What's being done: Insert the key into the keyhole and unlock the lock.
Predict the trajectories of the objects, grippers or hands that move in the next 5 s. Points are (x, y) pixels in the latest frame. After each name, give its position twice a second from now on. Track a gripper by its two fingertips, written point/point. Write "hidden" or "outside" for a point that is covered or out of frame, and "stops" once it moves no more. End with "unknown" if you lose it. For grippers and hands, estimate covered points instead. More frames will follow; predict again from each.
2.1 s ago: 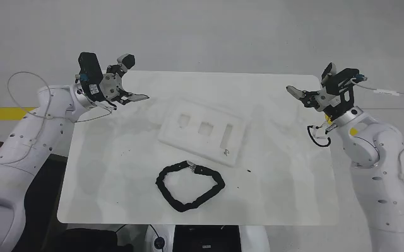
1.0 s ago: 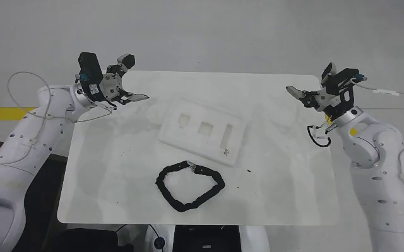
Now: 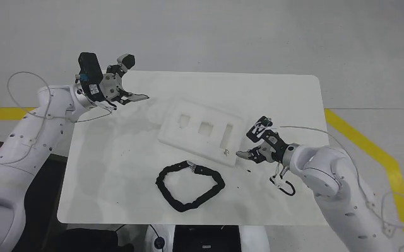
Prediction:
white foam block with slots: (203, 133) (203, 133) (203, 133) (203, 133) (203, 133) (203, 133) (203, 133) (200, 133) (205, 129) (211, 123) (211, 123)
robot's right gripper: (235, 156)/(260, 127) (219, 169)/(241, 138) (219, 168)/(242, 138) (207, 173)/(233, 147) (202, 167)/(229, 150) (211, 158)/(227, 150) (218, 155)/(227, 150) (221, 153)/(223, 152) (230, 145)/(231, 144) (244, 133)/(245, 133) (237, 137)/(238, 137)

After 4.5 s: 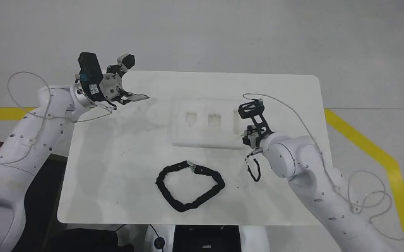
robot's left gripper: (132, 55)/(148, 98) (132, 55)/(148, 98) (132, 55)/(148, 98) (132, 55)/(148, 98) (162, 79)/(168, 126) (186, 125)/(181, 169) (191, 143)/(181, 183) (189, 144)/(178, 184) (192, 151)/(178, 189) (196, 154)/(183, 186) (196, 161)/(190, 177)
robot's right gripper: (244, 133)/(245, 133) (237, 137)/(238, 137) (260, 134)/(261, 134) (270, 125)/(270, 125) stops

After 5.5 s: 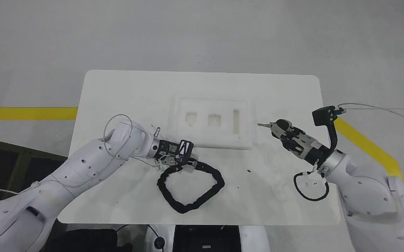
small metal key: (265, 125) (250, 136) (235, 144) (219, 152) (218, 151) (216, 150) (215, 148) stops
black chain lock: (191, 185) (194, 181) (196, 180) stops
robot's left gripper: (196, 161)/(195, 164) (200, 151)/(200, 154) (205, 146)/(205, 149) (209, 145)/(209, 148) stops
robot's right gripper: (270, 125)/(270, 125) (255, 135)/(255, 135) (229, 151)/(229, 151) (223, 151)/(224, 151) (221, 152)/(221, 152) (220, 149)/(220, 149) (219, 147)/(220, 147) (217, 148)/(218, 148) stops

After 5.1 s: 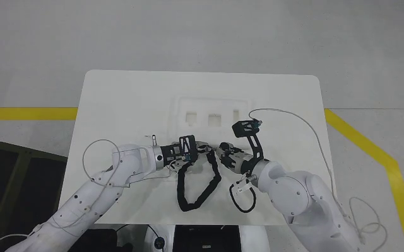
robot's right gripper: (215, 149)/(216, 149) (215, 150)/(216, 149) (214, 152)/(214, 151) (213, 153)/(214, 153) (213, 156)/(213, 156) (212, 154)/(213, 154) (212, 151)/(213, 151) (210, 147)/(211, 146) (203, 147)/(215, 145) (203, 149)/(232, 143) (210, 149)/(220, 146)

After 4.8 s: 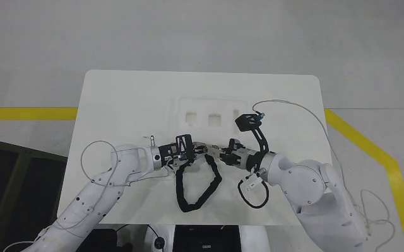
small metal key: (211, 147) (211, 148) (211, 149) (210, 151) (212, 153) (213, 152) (211, 155) (210, 157) stops
robot's left gripper: (206, 146)/(207, 149) (207, 146)/(208, 149) (208, 147)/(209, 149) (207, 146)/(207, 149) (213, 154)/(213, 157) (209, 152)/(209, 155) (207, 158)/(207, 161) (207, 160)/(206, 162) stops
robot's right gripper: (205, 151)/(227, 146) (215, 147)/(216, 147) (213, 148)/(213, 148) (205, 151)/(224, 143) (212, 176)/(226, 143) (218, 178)/(229, 141) (217, 179)/(223, 134) (211, 172)/(214, 138) (208, 164)/(209, 149) (205, 162)/(206, 158) (204, 162)/(204, 162)

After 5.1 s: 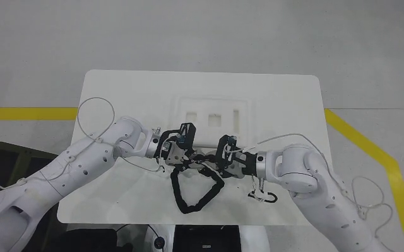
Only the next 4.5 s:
small metal key: (208, 158) (205, 158) (201, 149) (197, 140) (193, 132) stops
black chain lock: (196, 185) (196, 184) (194, 180) (193, 177) (191, 173) stops
robot's left gripper: (206, 161)/(206, 164) (203, 157)/(203, 160) (185, 129)/(185, 131) (178, 111)/(186, 144) (149, 70)/(165, 111) (118, 47)/(141, 90) (113, 49)/(135, 92) stops
robot's right gripper: (204, 162)/(204, 162) (202, 163)/(203, 160) (206, 175)/(224, 139) (215, 166)/(235, 133) (238, 123)/(266, 94) (257, 100)/(295, 70) (263, 95)/(306, 65) stops

